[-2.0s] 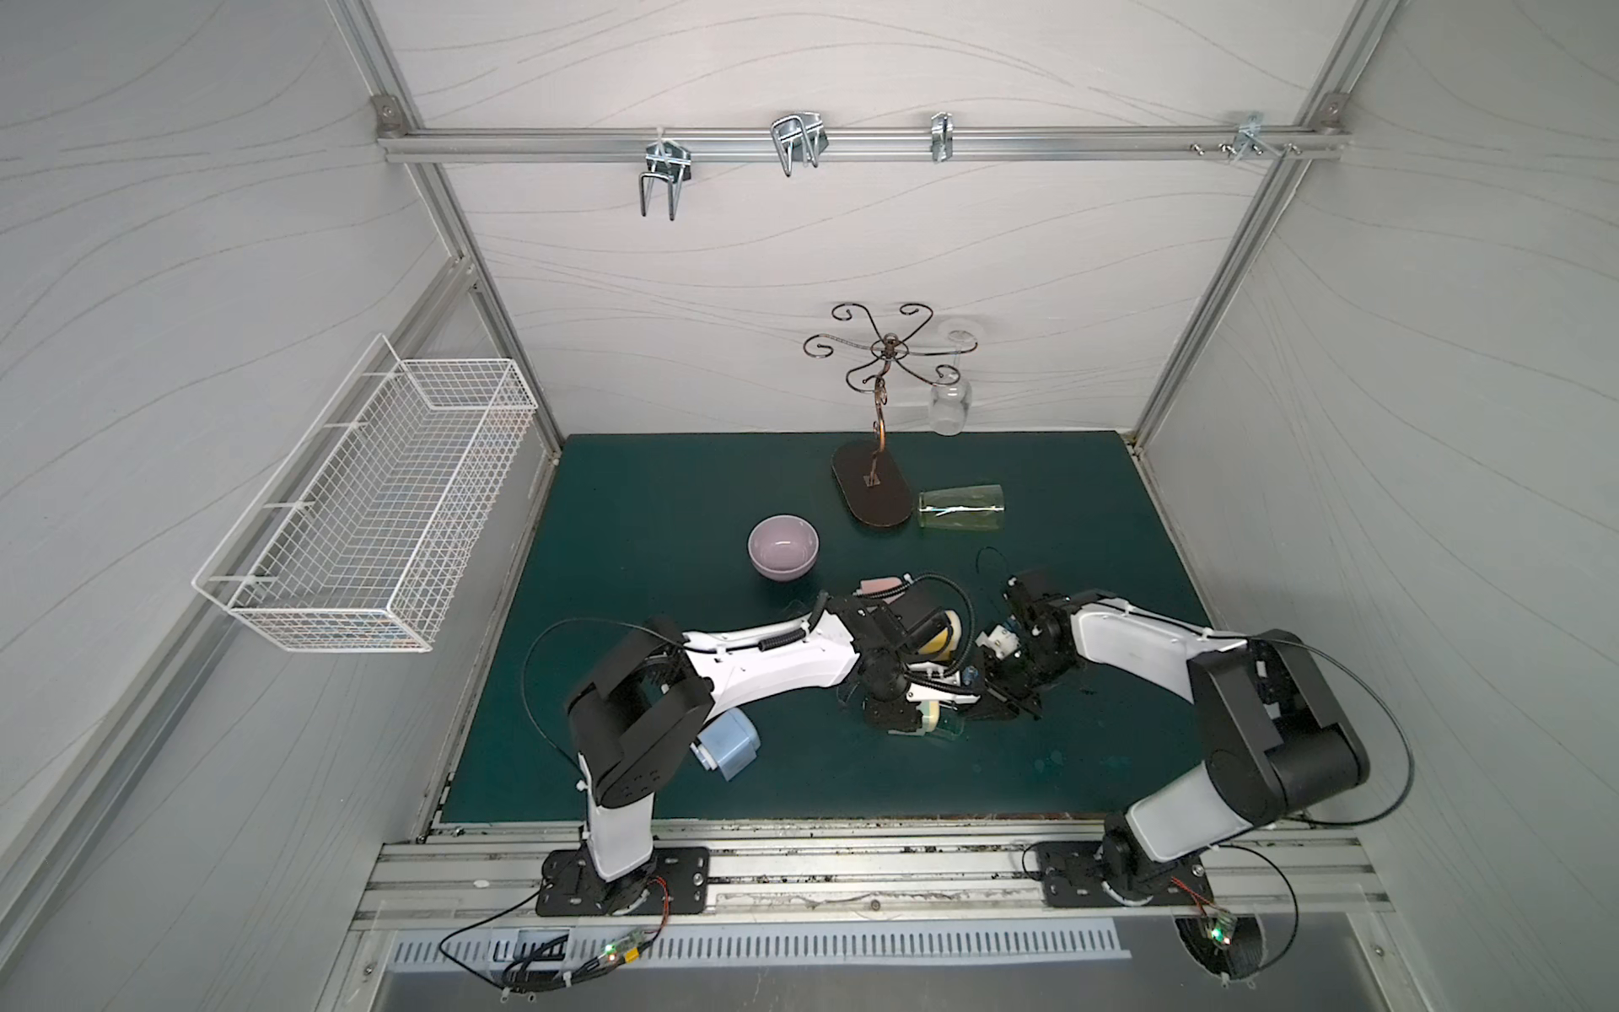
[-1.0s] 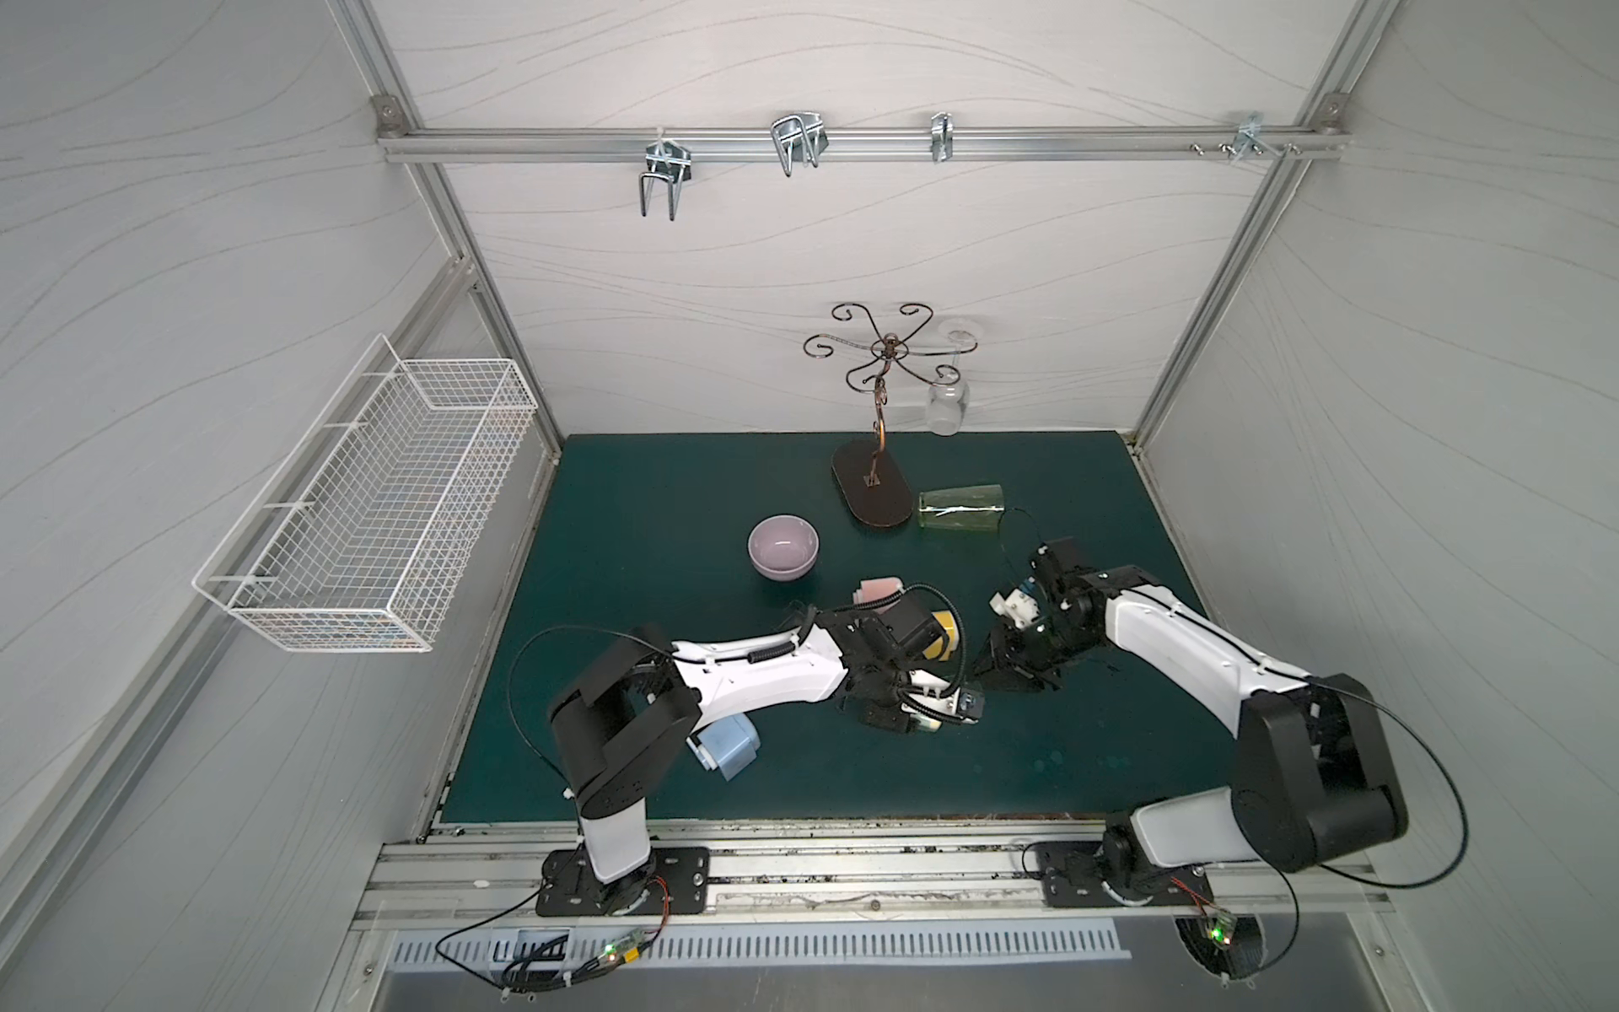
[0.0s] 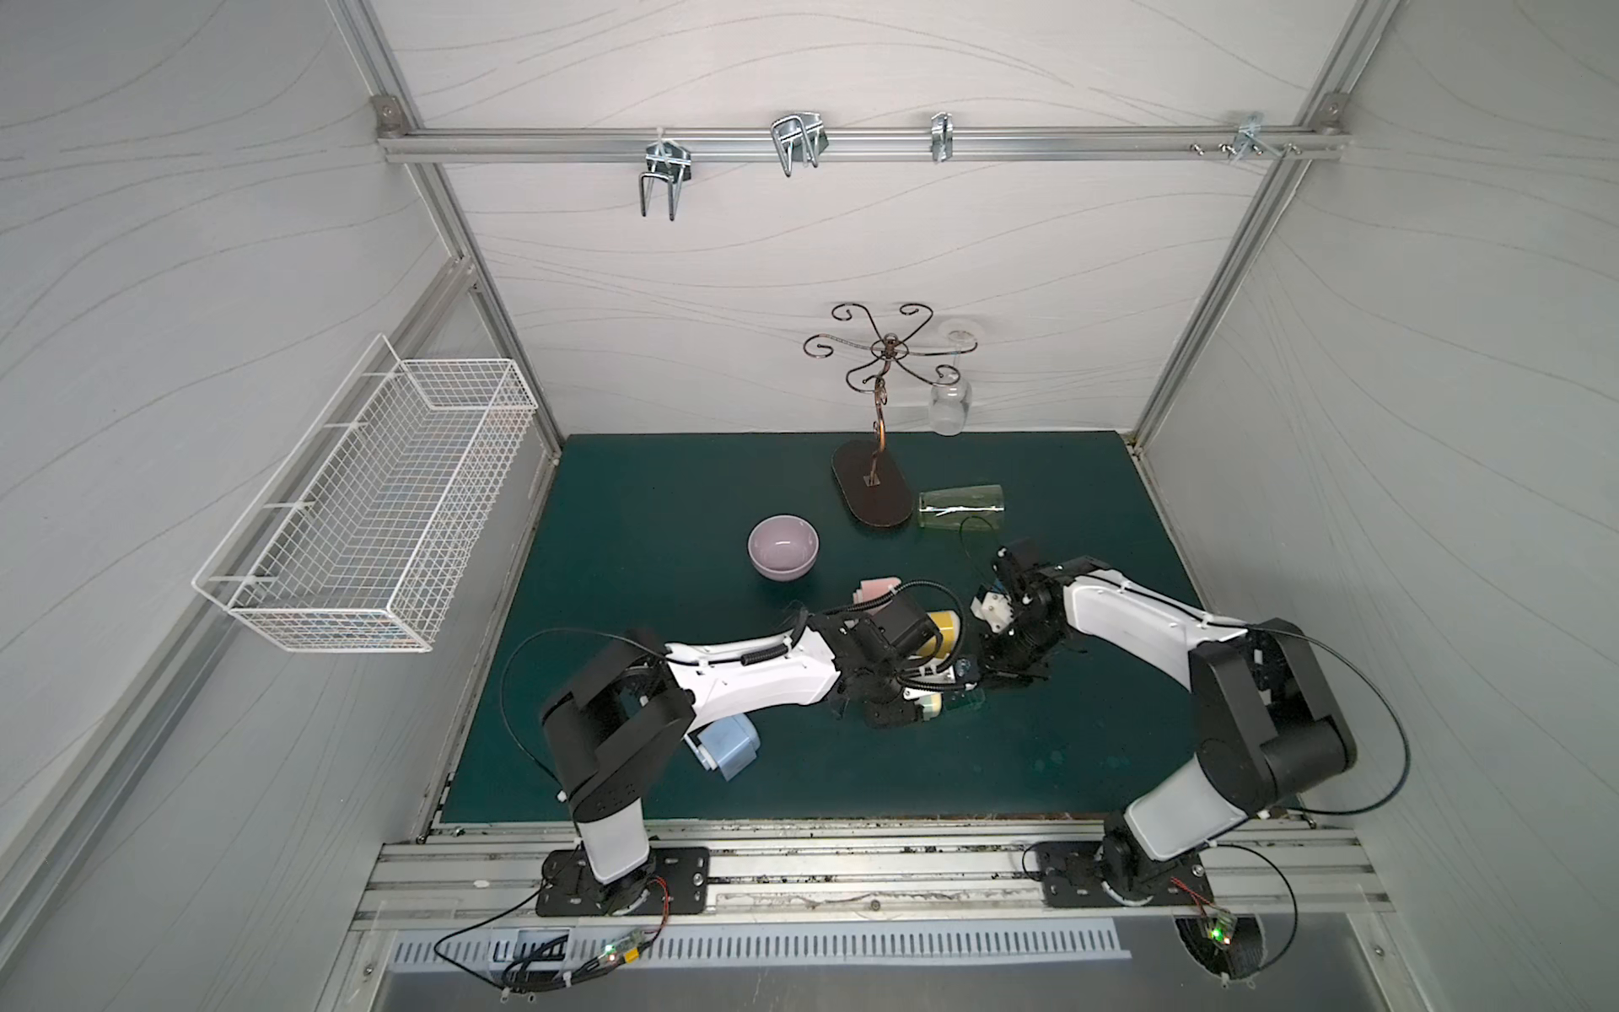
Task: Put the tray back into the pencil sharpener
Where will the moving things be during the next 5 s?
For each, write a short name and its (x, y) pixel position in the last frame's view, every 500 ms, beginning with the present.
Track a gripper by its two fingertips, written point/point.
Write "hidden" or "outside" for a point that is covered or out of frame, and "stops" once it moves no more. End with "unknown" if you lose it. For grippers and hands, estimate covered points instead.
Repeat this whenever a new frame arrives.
right gripper: (969, 693)/(961, 673) (966, 693)/(959, 673) (966, 693)/(959, 673) (969, 693)/(961, 673) (969, 698)/(961, 678) (964, 698)/(956, 678) (966, 698)/(959, 678) (961, 701)/(954, 681) (959, 703)/(951, 683) (999, 686)/(994, 670) (980, 705)/(975, 690)

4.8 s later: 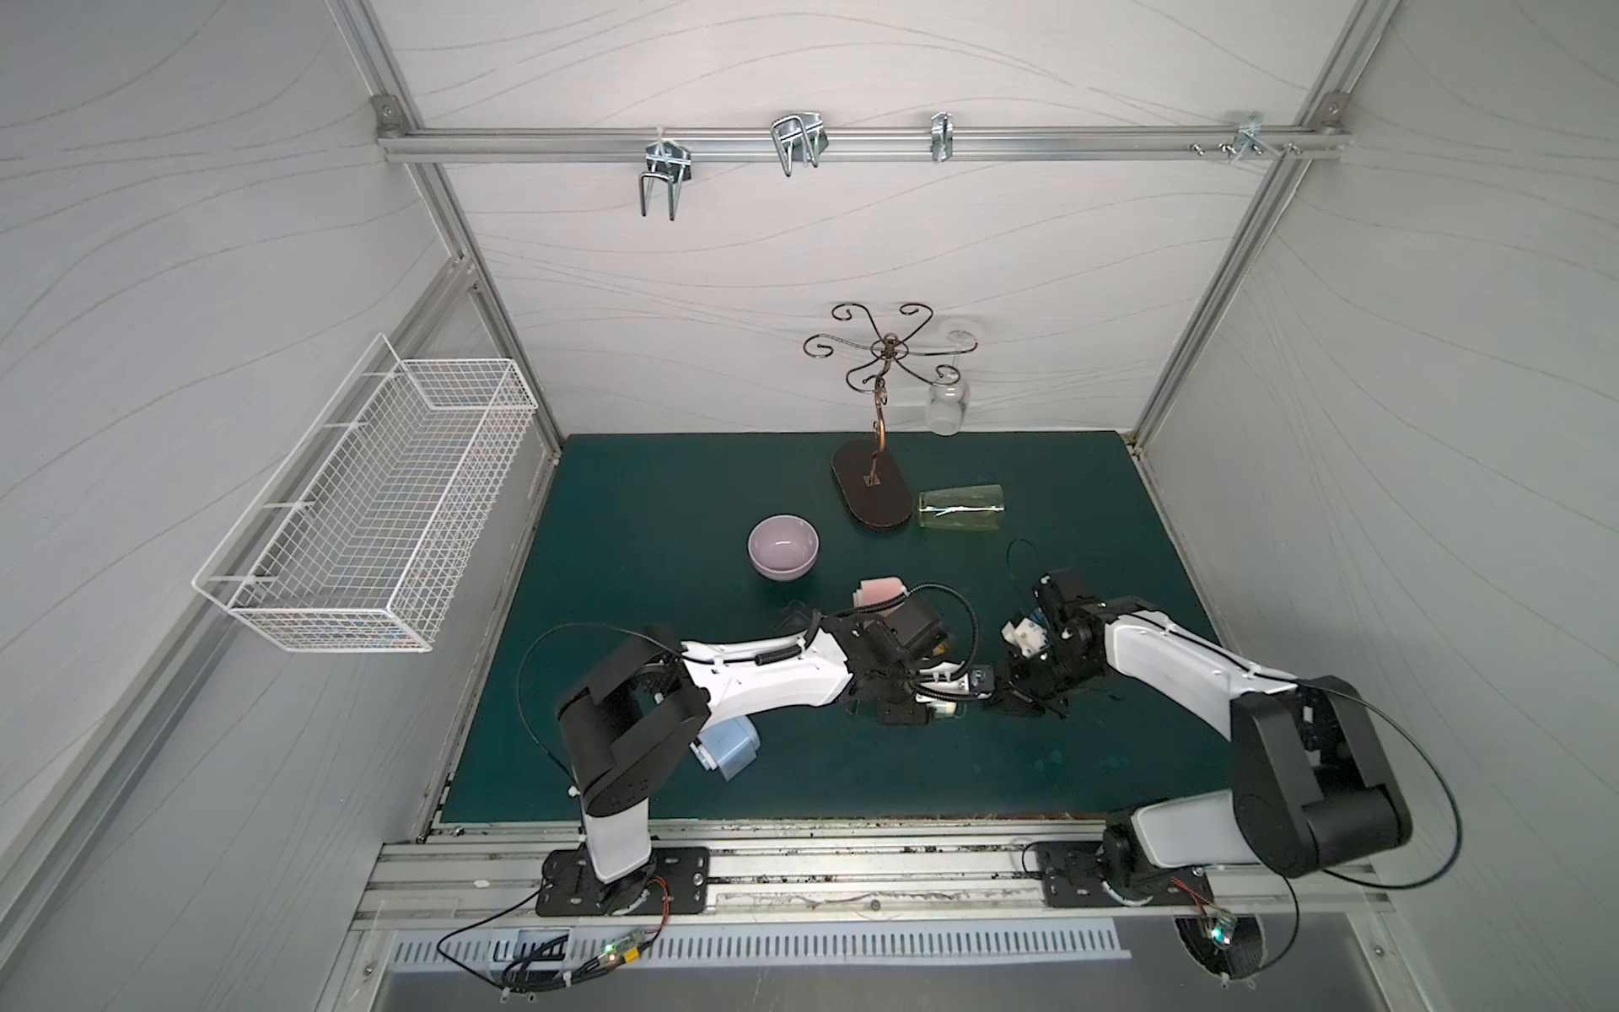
blue pencil sharpener: (726, 744) (726, 744) (726, 744) (726, 744) (726, 744) (726, 744) (726, 744) (725, 744) (745, 743) (788, 744) hidden
left gripper: (913, 724)/(918, 673) (908, 721)/(913, 670) (911, 721)/(913, 670) (902, 736)/(906, 667) (818, 750)/(798, 687) (744, 766)/(708, 711) (734, 773)/(703, 720) (733, 770)/(707, 721) (751, 767)/(735, 719) (789, 770)/(790, 719) (791, 786)/(792, 719)
right gripper: (994, 703)/(989, 688) (959, 708)/(954, 693) (997, 683)/(992, 670) (1006, 683)/(1001, 670) (1015, 677)/(1011, 666) (1019, 670)/(1017, 660) (1021, 667)/(1018, 657) (1023, 663)/(1020, 653) stops

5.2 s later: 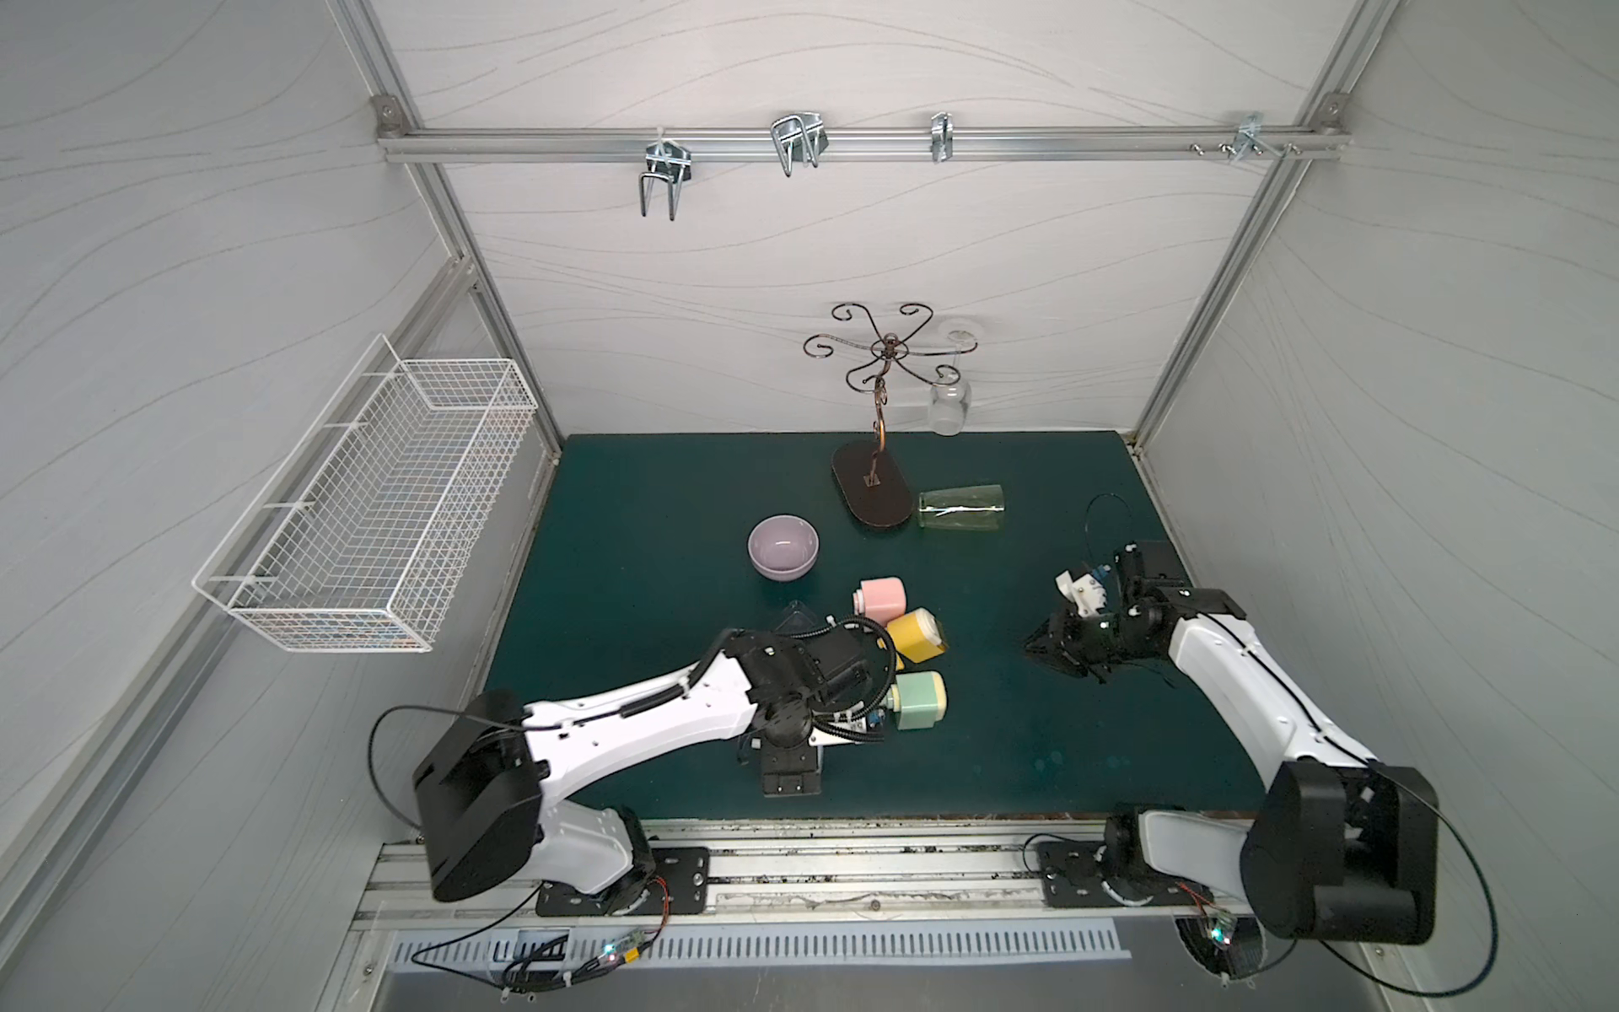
left gripper: (792, 792)/(792, 716) (815, 673)/(756, 655) (816, 662)/(772, 637) (808, 645)/(772, 622) (802, 641)/(772, 620) (795, 638)/(767, 618) (797, 678)/(777, 654) (835, 792)/(842, 751) (865, 807)/(878, 764) (875, 797)/(885, 751) (829, 781)/(831, 730)

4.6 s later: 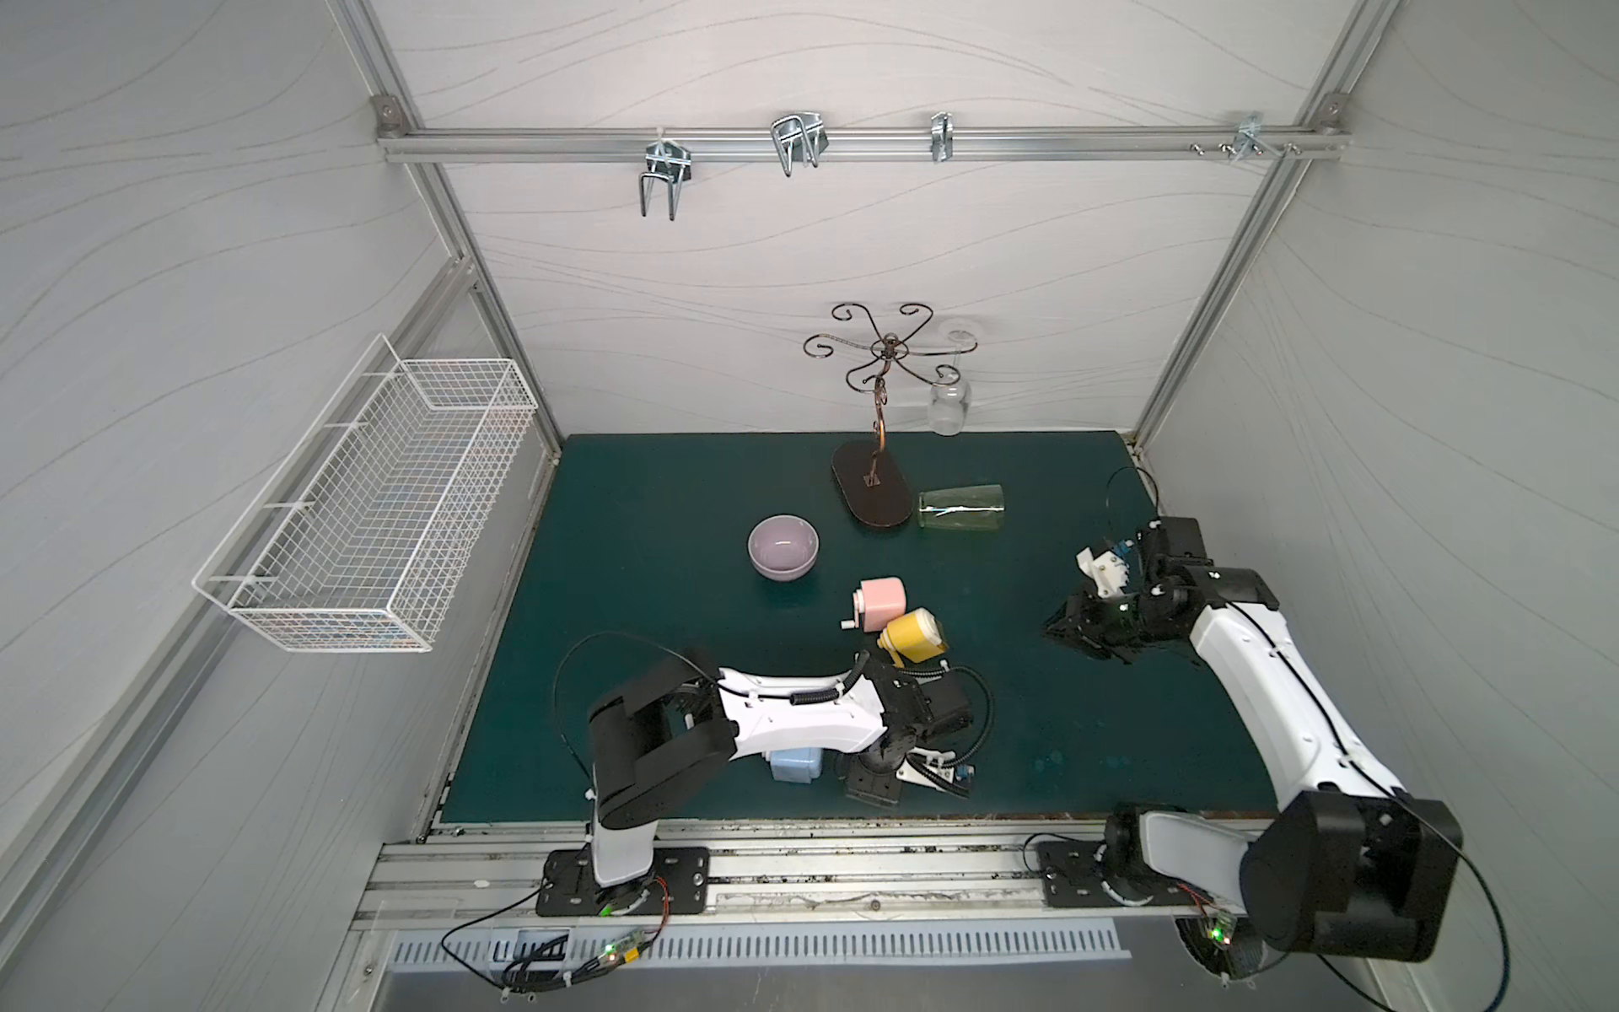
blue pencil sharpener: (792, 751) (792, 751) (792, 751) (792, 751) (792, 751) (792, 751) (800, 750) (808, 749) (819, 750) stops
left gripper: (875, 797)/(885, 751) (822, 778)/(823, 727) (775, 767)/(768, 708) (766, 797)/(766, 723) (777, 784)/(780, 722) (779, 780)/(784, 726) (784, 777)/(790, 725) (789, 775)/(796, 724) (798, 776)/(808, 725) (807, 779)/(822, 726) (808, 778)/(823, 725)
right gripper: (1050, 630)/(1047, 620) (1021, 673)/(1017, 659) (991, 719)/(987, 700) (949, 769)/(952, 743) (918, 770)/(926, 742) (899, 774)/(904, 746) stops

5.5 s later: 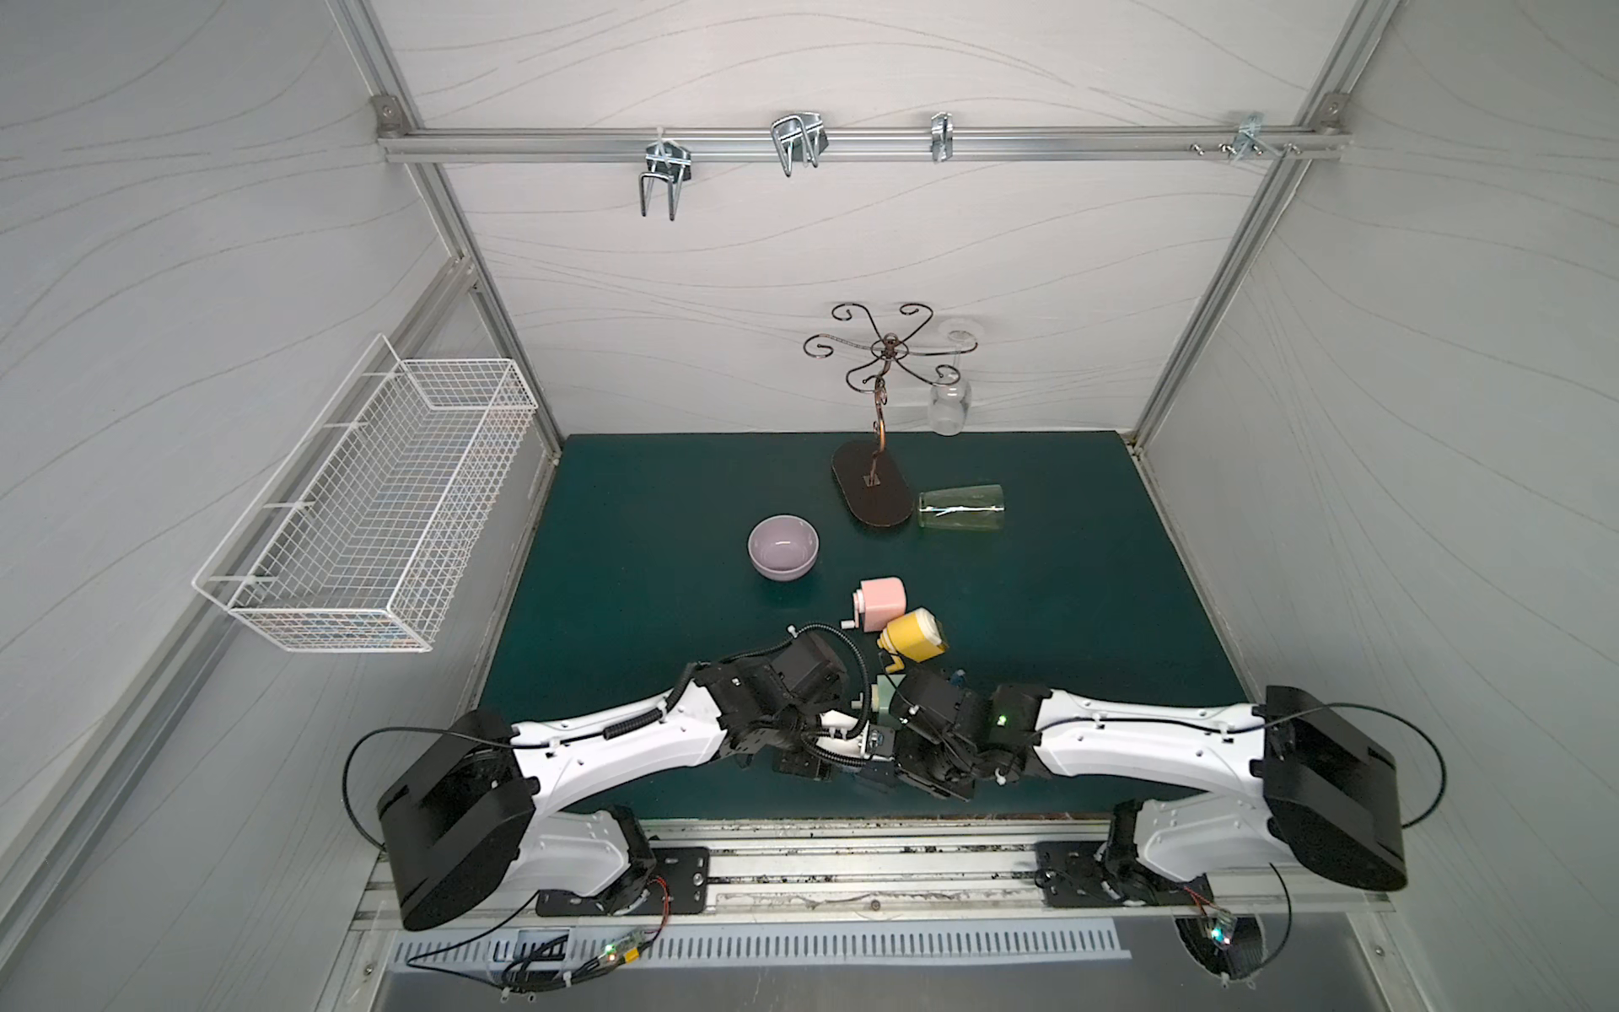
right gripper: (888, 777)/(893, 749) (883, 777)/(888, 749) (880, 777)/(885, 749) (898, 777)/(901, 744) (939, 777)/(946, 751) (923, 764)/(928, 741) (917, 763)/(922, 740) (916, 768)/(921, 746) (911, 774)/(916, 754) (917, 774)/(922, 754) (930, 774)/(935, 753)

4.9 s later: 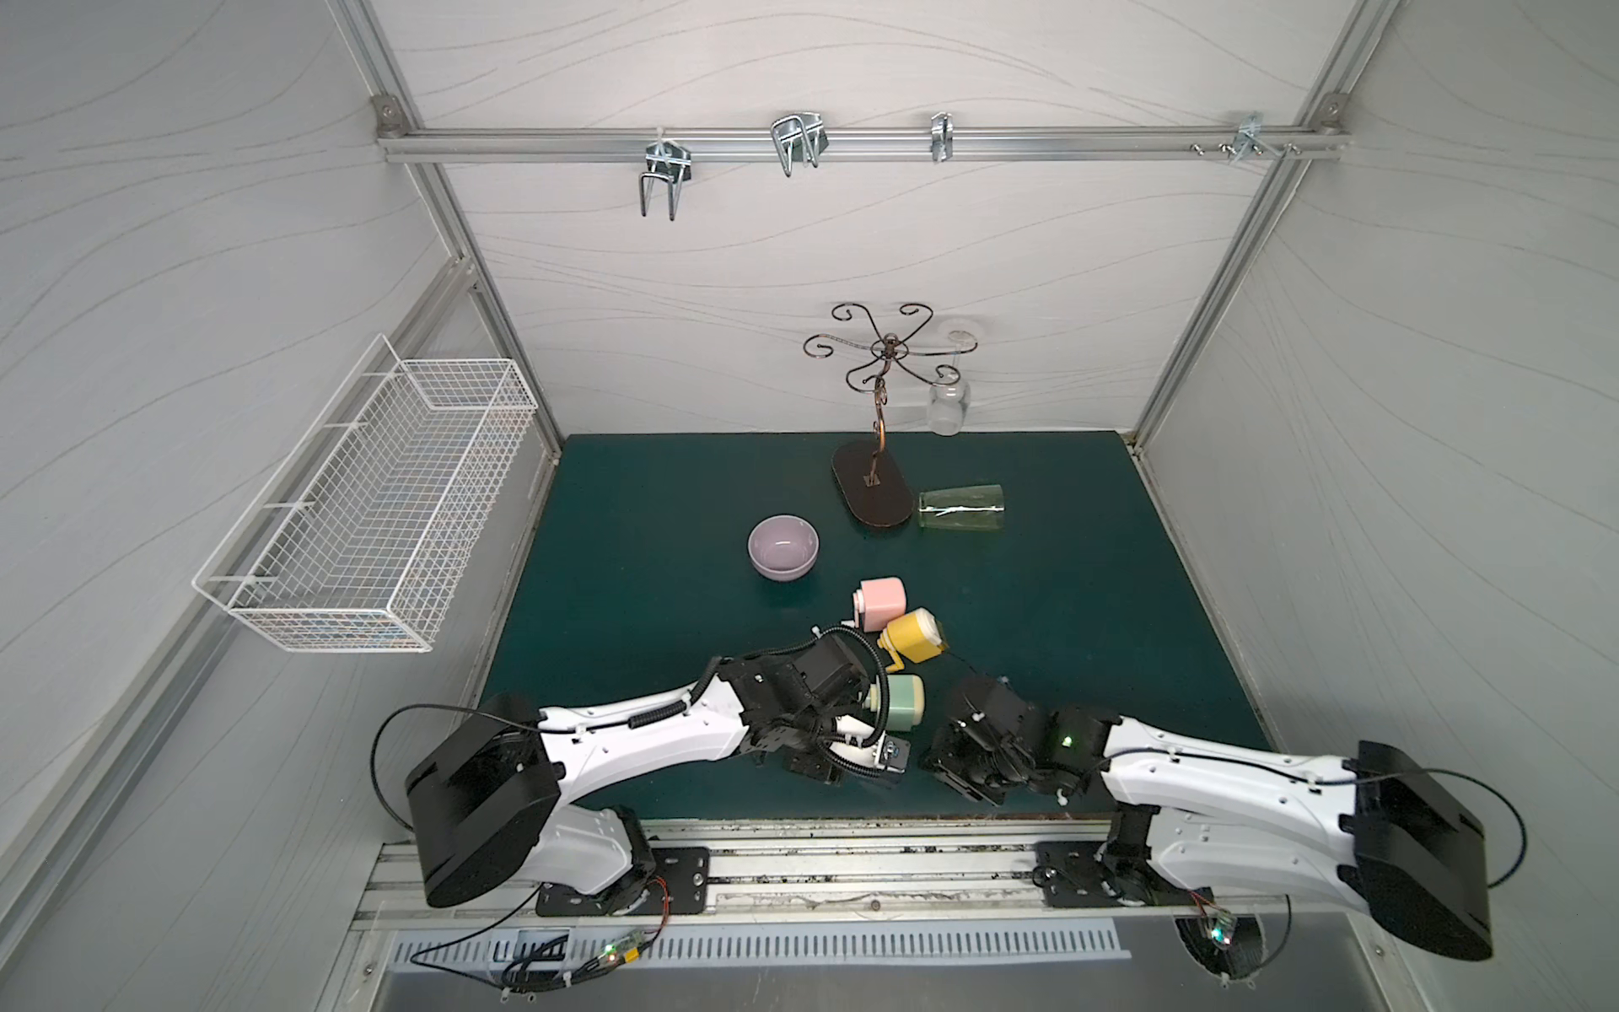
right gripper: (934, 774)/(939, 754) (919, 771)/(924, 751) (912, 769)/(917, 749) (906, 769)/(911, 749) (906, 769)/(911, 749) (908, 769)/(913, 749) (901, 769)/(906, 749) (893, 764)/(898, 744) (892, 763)/(897, 743) (909, 764)/(914, 744) (928, 772)/(934, 751)

